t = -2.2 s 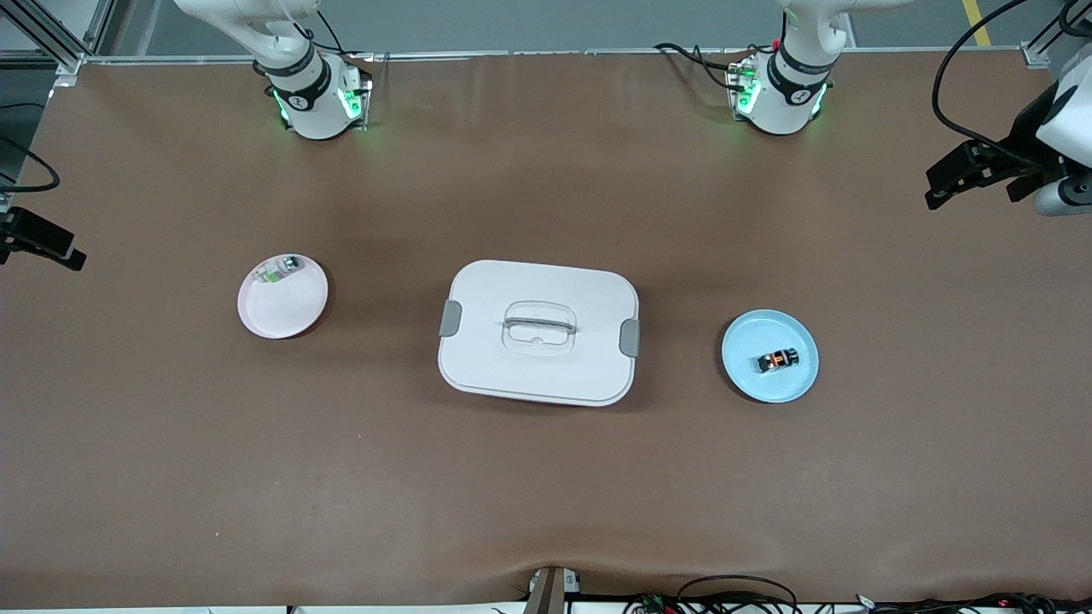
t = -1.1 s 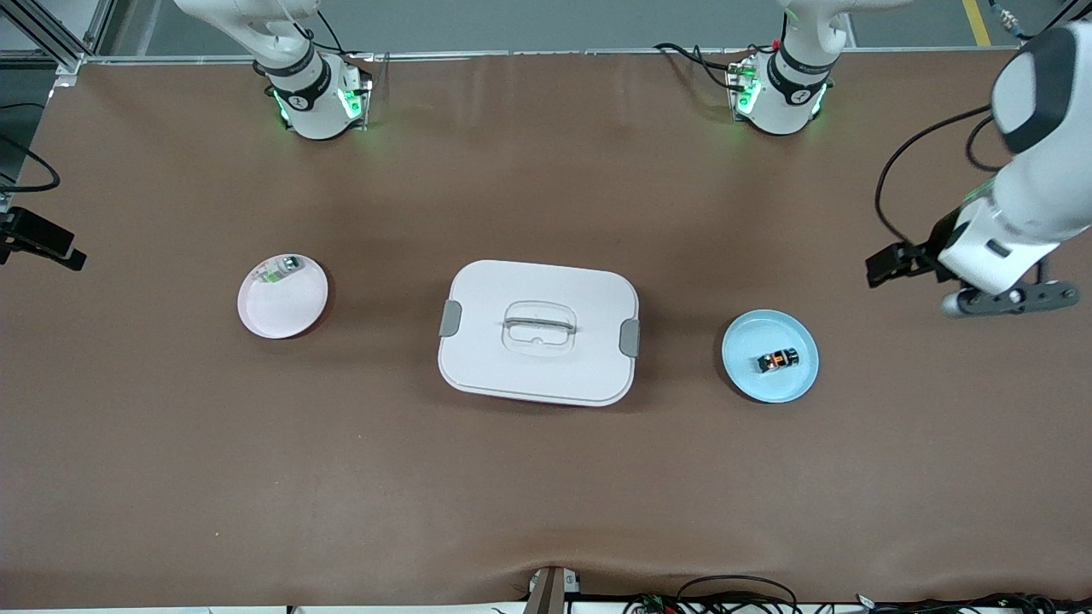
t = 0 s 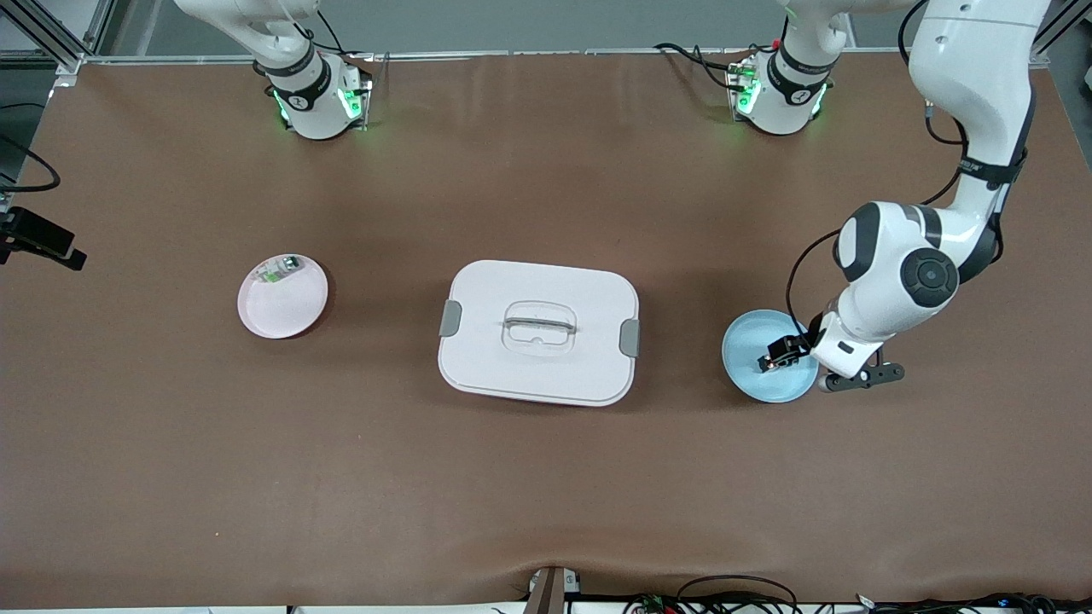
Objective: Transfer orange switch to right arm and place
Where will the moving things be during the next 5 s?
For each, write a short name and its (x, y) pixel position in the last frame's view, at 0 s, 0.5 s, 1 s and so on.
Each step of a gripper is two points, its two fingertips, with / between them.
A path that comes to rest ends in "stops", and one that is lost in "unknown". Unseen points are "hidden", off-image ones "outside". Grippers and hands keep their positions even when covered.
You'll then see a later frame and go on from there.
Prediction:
orange and black switch: (778, 360) (778, 360) (778, 360) (778, 360) (778, 360) (778, 360) (779, 353) (781, 345) hidden hidden (549, 273)
robot's left gripper: (777, 358)/(822, 350) (757, 366)/(799, 357) (758, 367)/(799, 358) (760, 368)/(802, 359) (758, 364)/(799, 355) (762, 364)/(793, 357) (781, 360)/(815, 352) (754, 344)/(790, 331) (666, 326)/(696, 303) (585, 294)/(609, 263) (537, 284)/(552, 245)
robot's right gripper: (8, 257)/(79, 263) (8, 257)/(79, 263) (8, 257)/(79, 263) (8, 257)/(80, 263) (9, 257)/(80, 263) (9, 257)/(80, 263) (9, 257)/(80, 263) (25, 257)/(96, 261) (92, 246)/(163, 242) (179, 219)/(248, 211) (285, 198)/(347, 196)

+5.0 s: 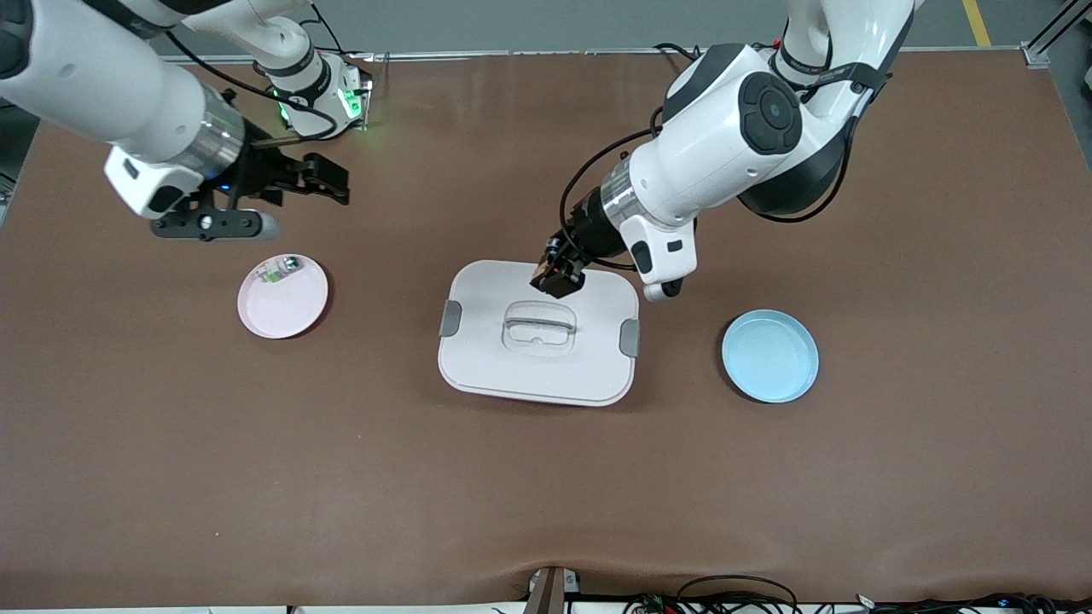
orange and black switch: (549, 273) (516, 261) (494, 254) (479, 247) (468, 241) (466, 241) (466, 241) (465, 240) (440, 228) (350, 226) (260, 223)
robot's left gripper: (536, 284)/(552, 245) (509, 271)/(521, 231) (487, 264)/(495, 223) (471, 256)/(478, 213) (463, 252)/(470, 210) (461, 250)/(468, 207) (461, 250)/(468, 208) (462, 256)/(471, 199) (476, 265)/(485, 208) (551, 289)/(565, 234) (660, 314)/(692, 267)
robot's right gripper: (286, 198)/(347, 196) (367, 212)/(416, 207) (424, 205)/(464, 201) (437, 230)/(477, 225) (447, 237)/(486, 233) (465, 240)/(485, 238) (466, 240)/(484, 238) (466, 240)/(485, 238) (438, 227)/(458, 224) (325, 216)/(349, 204) (230, 218)/(253, 200)

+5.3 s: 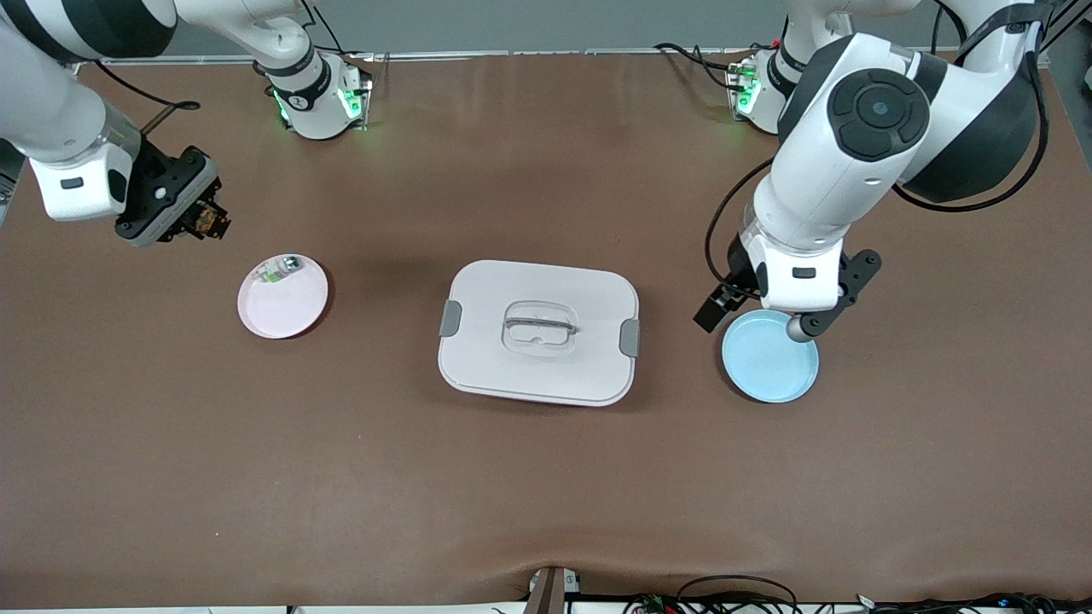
orange and black switch: (210, 222) (213, 244) (224, 263) (237, 277) (250, 290) (263, 302) (274, 307) stops
robot's left gripper: (707, 323)/(747, 280) (787, 307)/(846, 276) (864, 308)/(928, 282) (900, 291)/(968, 269) (957, 226)/(1033, 217) (949, 204)/(1024, 197) (944, 202)/(1019, 195) (944, 202)/(1019, 195) (934, 204)/(1009, 198) (933, 206)/(1009, 201) (928, 211)/(1004, 206)
robot's right gripper: (201, 232)/(221, 211) (197, 269)/(210, 248) (219, 277)/(231, 258) (241, 293)/(250, 274) (256, 308)/(264, 289) (269, 311)/(276, 293) (277, 314)/(283, 297) (273, 321)/(284, 294) (264, 334)/(280, 295) (253, 331)/(274, 293) (240, 314)/(282, 297)

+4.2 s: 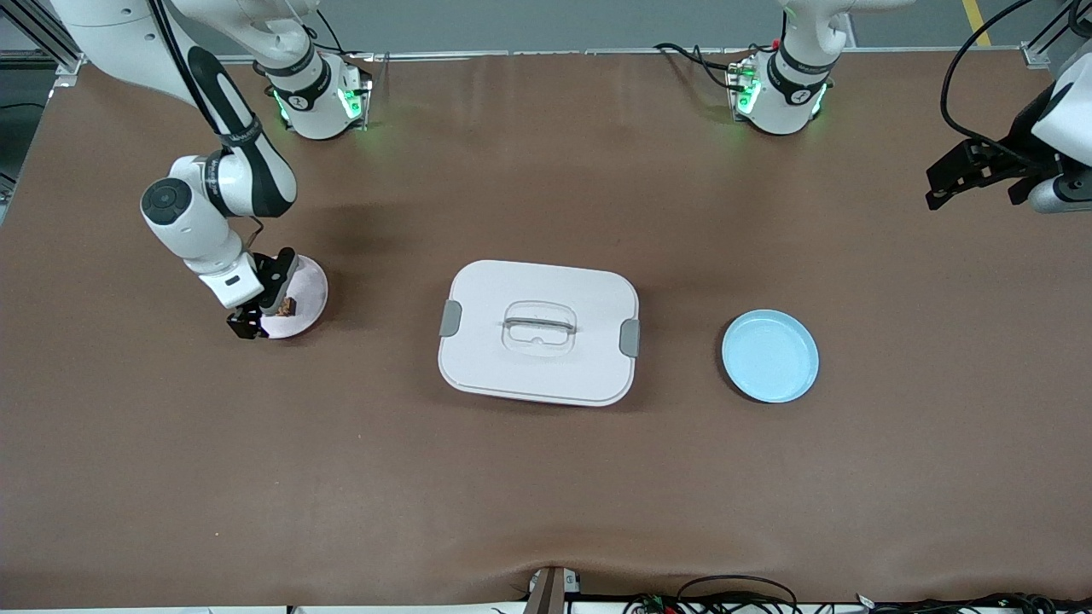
robot's right gripper: (261, 335)/(277, 297) (247, 322)/(279, 290) (241, 307)/(284, 301) (241, 300)/(283, 303) (223, 308)/(267, 312) (178, 311)/(227, 318) (136, 299)/(191, 306) (89, 253)/(150, 260) (60, 211)/(125, 219) (33, 198)/(101, 203) (38, 195)/(109, 198)

